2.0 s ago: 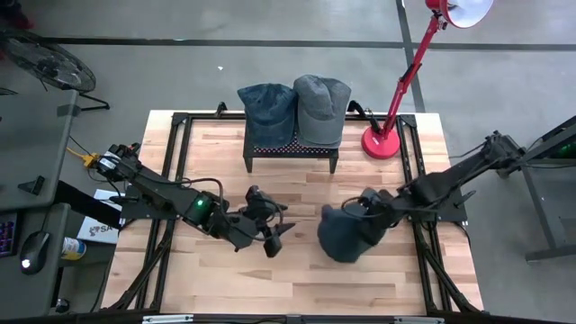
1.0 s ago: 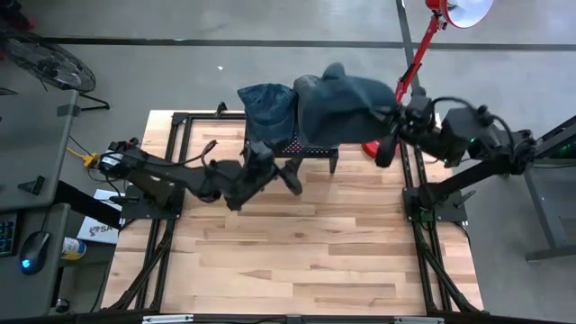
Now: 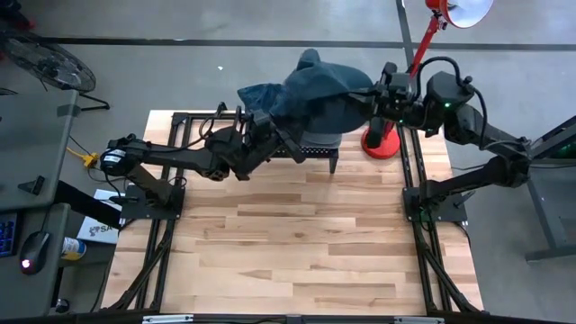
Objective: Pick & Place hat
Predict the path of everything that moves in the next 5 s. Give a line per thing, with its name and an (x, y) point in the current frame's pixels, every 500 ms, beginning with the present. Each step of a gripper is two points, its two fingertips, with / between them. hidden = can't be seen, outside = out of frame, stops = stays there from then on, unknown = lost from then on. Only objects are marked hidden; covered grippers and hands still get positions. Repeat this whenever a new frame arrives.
dark blue baseball cap: (323, 95) (319, 92) (301, 117) (298, 121) (296, 125) (295, 128) (298, 130) (307, 129) (305, 124) (292, 120) (280, 115)
robot's left gripper: (304, 106)/(311, 112) (304, 106)/(304, 106) (295, 119)/(295, 119) (291, 123)/(291, 123) (291, 122)/(291, 122) (292, 125)/(292, 125) (291, 127)/(292, 127) (275, 110)/(284, 123) (256, 89)/(270, 103) (267, 85)/(277, 101) (265, 87)/(275, 103)
robot's right gripper: (340, 93)/(340, 93) (342, 99)/(342, 99) (350, 135)/(349, 122) (322, 147)/(320, 130) (300, 140)/(299, 123) (295, 134)/(294, 122) (298, 131)/(298, 131) (312, 127)/(312, 127) (303, 106)/(303, 106) (280, 93)/(280, 93) (270, 96)/(270, 96)

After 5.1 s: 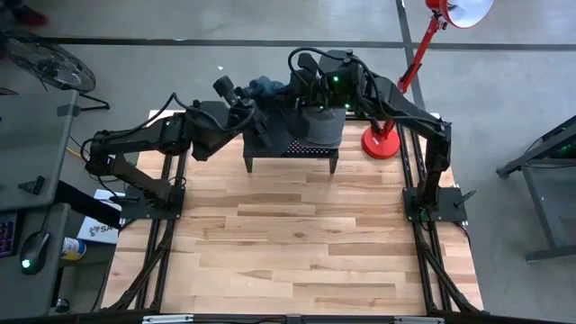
robot's left gripper: (264, 86)/(274, 101) (266, 89)/(275, 104) (269, 94)/(269, 95) (269, 94)/(269, 95) (262, 84)/(262, 84) (269, 84)/(269, 84) (268, 89)/(268, 89) (263, 91)/(263, 91) (262, 91)/(263, 92) (264, 90)/(266, 92) (256, 74)/(263, 84)
robot's right gripper: (270, 97)/(270, 97) (268, 100)/(268, 100) (269, 100)/(269, 100) (286, 92)/(288, 81) (314, 76)/(320, 58) (321, 68)/(327, 52) (301, 74)/(307, 59) (275, 88)/(279, 75) (269, 97)/(273, 85) (275, 100)/(279, 89) (276, 101)/(281, 90)

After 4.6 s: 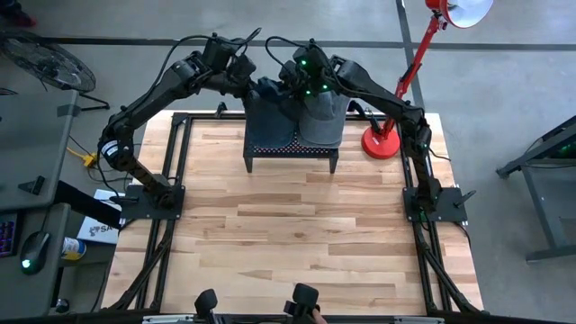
robot's left gripper: (265, 91)/(266, 92) (252, 66)/(260, 78) (246, 64)/(255, 77) (246, 64)/(254, 77) (216, 74)/(224, 88) (205, 126)/(208, 137) (198, 142)/(197, 154) (213, 146)/(210, 158) (214, 148)/(213, 160) (215, 145)/(217, 157) (215, 145)/(218, 156)
robot's right gripper: (275, 100)/(280, 89) (276, 101)/(281, 90) (277, 97)/(282, 85) (290, 90)/(296, 78) (322, 109)/(326, 95) (314, 171)/(314, 157) (348, 180)/(344, 168) (362, 177)/(357, 166) (365, 179)/(361, 169) (365, 184)/(362, 174) (362, 177)/(362, 167)

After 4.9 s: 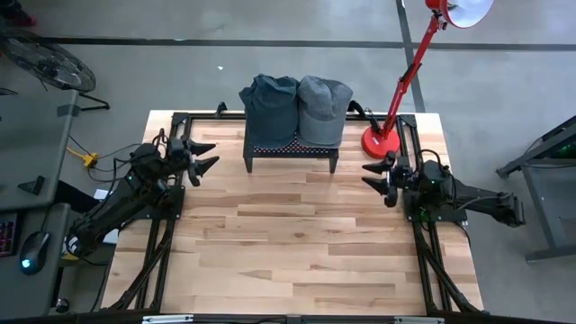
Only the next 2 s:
robot's left gripper: (215, 146)/(218, 157) (215, 140)/(218, 151) (222, 151)/(226, 163) (227, 165)/(229, 177) (227, 165)/(229, 177)

